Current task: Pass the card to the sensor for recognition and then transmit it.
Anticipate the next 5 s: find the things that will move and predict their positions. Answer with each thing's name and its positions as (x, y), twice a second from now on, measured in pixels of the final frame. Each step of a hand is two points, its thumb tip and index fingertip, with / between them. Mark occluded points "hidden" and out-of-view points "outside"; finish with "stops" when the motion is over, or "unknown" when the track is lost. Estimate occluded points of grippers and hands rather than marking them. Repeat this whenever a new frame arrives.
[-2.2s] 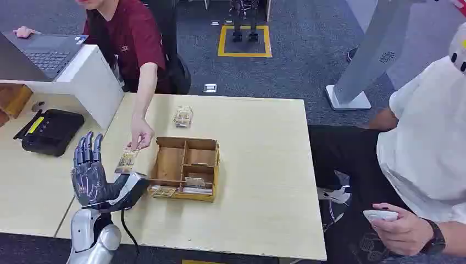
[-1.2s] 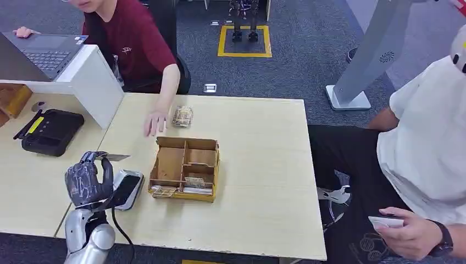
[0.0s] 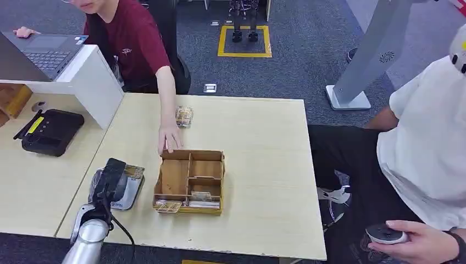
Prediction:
yellow patterned card: (130, 171) (127, 160) (124, 173) (122, 184) (122, 186) (121, 186) (127, 184) (141, 184) (147, 176) (132, 153) (102, 132)
yellow patterned card: (168, 206) (168, 210) (168, 211) (167, 211) (167, 211) (167, 211) (168, 211) (170, 209) (173, 211) (177, 214) (177, 214)
white VR controller: (389, 236) (401, 218) (403, 216) (402, 215) (389, 217) (378, 217) (372, 217) (373, 213) (385, 205) (390, 204) (372, 212)
robot hand: (119, 173)/(117, 166) (116, 161)/(114, 155) (116, 173)/(113, 165) (115, 183)/(112, 173) (115, 183)/(112, 173) (115, 183)/(114, 174) (124, 184)/(124, 174) (138, 185)/(137, 174) (141, 176)/(139, 167) (122, 156)/(119, 148) (93, 138)/(88, 130)
right hand of person in maroon (as seen in image): (159, 154)/(170, 152) (159, 155)/(169, 155) (169, 137)/(177, 139) (189, 118)/(197, 120) (239, 104)/(251, 96) (240, 103)/(250, 96) (227, 99)/(237, 97) (209, 99)/(220, 97) (176, 92)/(183, 92) (127, 95)/(127, 101) (121, 113)/(122, 123)
operator's hand with wristwatch: (387, 222)/(369, 246) (403, 208)/(374, 220) (405, 206)/(377, 217) (403, 204)/(377, 216) (386, 204)/(366, 217) (374, 204)/(357, 218) (367, 205)/(353, 219) (369, 201)/(353, 214) (385, 193)/(365, 205) (391, 192)/(374, 207) (366, 198)/(359, 217)

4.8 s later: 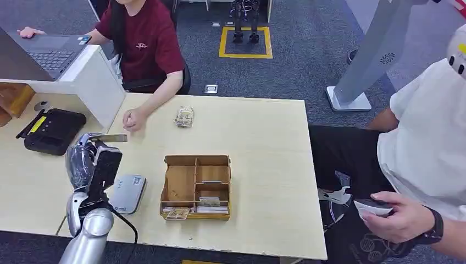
yellow patterned card: (111, 138) (88, 123) (99, 122) (110, 121) (118, 119) (113, 111) (111, 113) stops
white VR controller: (376, 210) (366, 214) (383, 203) (401, 191) (419, 181) (441, 179) (441, 178) (419, 179) (400, 183) (395, 186) (395, 187)
robot hand: (102, 143)/(98, 135) (79, 130)/(73, 122) (92, 134)/(73, 119) (105, 139)/(74, 117) (121, 151)/(83, 121) (150, 192)/(129, 150) (165, 225)/(155, 180) (173, 239)/(169, 199) (177, 237)/(178, 201) (178, 236)/(180, 199) (179, 235)/(181, 203)
right hand of person in maroon (as seen in image): (125, 118)/(125, 125) (115, 104)/(116, 120) (121, 111)/(119, 122) (126, 117)/(122, 125) (127, 121)/(122, 125) (111, 110)/(107, 117) (104, 113)/(104, 119) (107, 115)/(107, 122) (107, 110)/(106, 120) stops
operator's hand with wristwatch: (372, 195)/(364, 215) (356, 201)/(352, 220) (377, 191)/(367, 205) (398, 180)/(382, 191) (419, 172)/(399, 178) (440, 171)/(420, 173) (442, 170)/(420, 171) (421, 172)/(400, 172) (403, 177)/(383, 179) (399, 180)/(378, 185) (399, 180)/(381, 187)

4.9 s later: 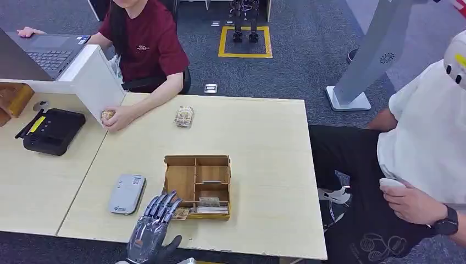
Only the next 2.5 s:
yellow patterned card: (108, 115) (108, 116) (108, 116) (108, 116) (121, 119) (129, 121)
yellow patterned card: (177, 214) (175, 217) (175, 217) (165, 198) (128, 136) (106, 99)
wooden compartment organizer: (196, 187) (195, 188) (191, 196) stops
white VR controller: (395, 187) (395, 187) (403, 182) (429, 156) (390, 158) (367, 159)
robot hand: (180, 237)/(181, 200) (176, 227)/(181, 215) (178, 221)/(176, 213) (170, 201)/(167, 193) (133, 140)/(129, 132) (111, 104)/(106, 95)
right hand of person in maroon (as seen in image): (104, 109)/(103, 122) (104, 110)/(103, 123) (104, 110)/(103, 123) (105, 110)/(104, 123) (120, 111)/(120, 122) (130, 112)/(130, 121)
left hand of person in maroon (as seen in image): (28, 36)/(19, 34) (28, 36)/(19, 34) (28, 36)/(19, 34) (28, 36)/(19, 34) (18, 32)/(8, 29) (12, 29)/(2, 26)
operator's hand with wristwatch: (399, 180)/(381, 187) (399, 180)/(381, 187) (409, 176)/(389, 183) (421, 158)/(411, 166) (382, 161)/(373, 168) (359, 163)/(351, 169)

